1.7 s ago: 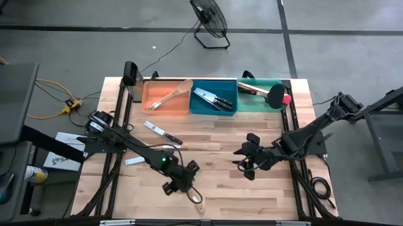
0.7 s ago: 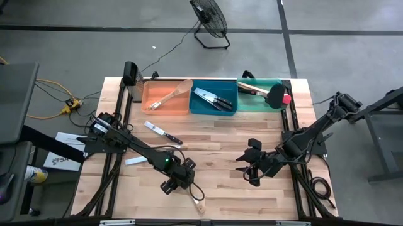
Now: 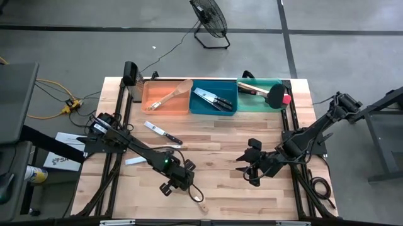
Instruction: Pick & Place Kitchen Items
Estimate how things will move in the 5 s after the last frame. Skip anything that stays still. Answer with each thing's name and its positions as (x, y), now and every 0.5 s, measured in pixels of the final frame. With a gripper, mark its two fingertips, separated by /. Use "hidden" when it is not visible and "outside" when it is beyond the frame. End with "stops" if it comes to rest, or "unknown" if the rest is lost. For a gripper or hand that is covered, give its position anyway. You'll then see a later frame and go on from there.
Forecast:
robot's left gripper: (185, 181)/(183, 183) (187, 182)/(185, 184) (189, 183)/(188, 183) (186, 182)/(185, 182) (193, 180)/(187, 188) (191, 178)/(186, 185) (185, 175)/(180, 181) (181, 169)/(172, 179) (179, 164)/(171, 175) (177, 166)/(169, 177) (176, 163)/(167, 175)

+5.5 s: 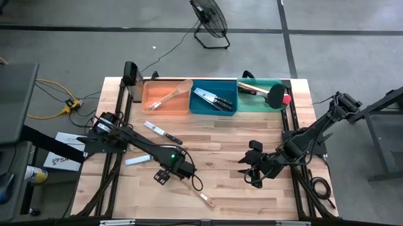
wooden spatula: (193, 188) (193, 188) (193, 188) (193, 188) (193, 188) (194, 186) (201, 183) (204, 178) (212, 170) (220, 165) (213, 141)
robot's left gripper: (177, 161)/(168, 173) (177, 161)/(168, 173) (175, 162)/(166, 174) (176, 161)/(167, 172) (176, 162)/(169, 170) (175, 161)/(169, 171) (180, 161)/(174, 171) (181, 154)/(175, 165) (188, 146)/(182, 157) (193, 142)/(189, 153) (197, 130)/(195, 142)
robot's right gripper: (238, 171)/(238, 164) (239, 171)/(239, 163) (240, 173)/(240, 165) (240, 173)/(240, 165) (240, 173)/(240, 165) (240, 173)/(240, 165) (240, 173)/(240, 165) (239, 169)/(239, 161) (249, 160)/(251, 151) (257, 167)/(258, 159) (254, 170)/(256, 162)

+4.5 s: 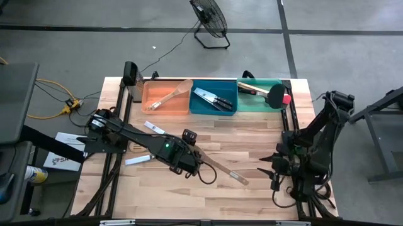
wooden spatula: (220, 165) (213, 141) (206, 118) (193, 97) (183, 87) (178, 85) (173, 85) (170, 86) (171, 90) stops
robot's left gripper: (193, 142)/(189, 153) (197, 130)/(195, 142) (185, 108)/(185, 120) (168, 96)/(170, 107) (160, 92)/(166, 102) (155, 94)/(162, 103) (151, 95)/(158, 102) (149, 96)/(157, 103) (150, 98)/(156, 105) stops
robot's right gripper: (257, 167)/(258, 159) (254, 170)/(256, 162) (253, 170)/(255, 162) (252, 171)/(254, 164) (251, 172)/(253, 164) stops

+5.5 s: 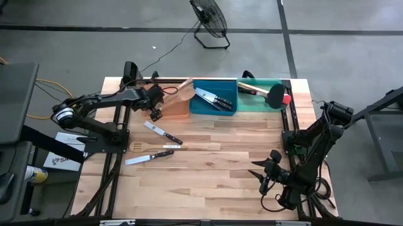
robot's left gripper: (151, 101)/(157, 112) (151, 98)/(159, 109) (151, 98)/(159, 108) (155, 101)/(162, 111) (165, 113)/(168, 126) (170, 120)/(170, 135) (174, 125)/(172, 139) (175, 128)/(172, 141) (175, 131)/(173, 140) (174, 134)/(172, 141) (172, 137)/(172, 139)

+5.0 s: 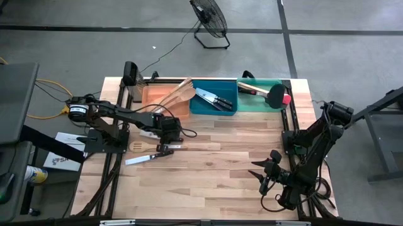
black-handled knife: (162, 137) (162, 137) (163, 135) (165, 134) (171, 133) (178, 130) (183, 125) (189, 118) (197, 111) (208, 106) (214, 100)
robot's left gripper: (172, 137)/(172, 139) (172, 136)/(172, 139) (171, 135)/(171, 138) (176, 133)/(176, 136) (182, 132)/(181, 135) (188, 128)/(188, 132) (194, 123)/(194, 126) (198, 115)/(198, 119) (209, 108)/(210, 111) (218, 98)/(219, 101) (225, 92)/(226, 95)
robot's right gripper: (248, 170)/(251, 163) (249, 171)/(251, 163) (246, 165)/(249, 158) (247, 158)/(250, 151) (248, 154)/(250, 147) (242, 142)/(243, 135) (241, 136)/(241, 130) (242, 134)/(243, 128) stops

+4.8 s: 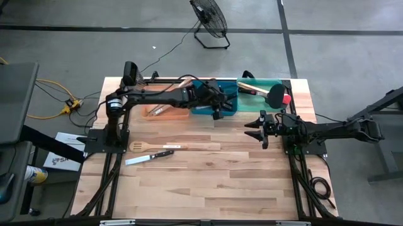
black-handled knife: (215, 102) (212, 98) (209, 95) (209, 96) (209, 97) (211, 95) stops
robot's left gripper: (226, 95)/(227, 99) (221, 88)/(222, 91) (218, 88)/(219, 91) (218, 89)/(219, 92) (216, 90)/(218, 94) (216, 90)/(217, 94) (200, 96)/(201, 100) (182, 114)/(183, 119) (170, 133)/(172, 138) (160, 137)/(161, 142) (158, 140)/(160, 148)

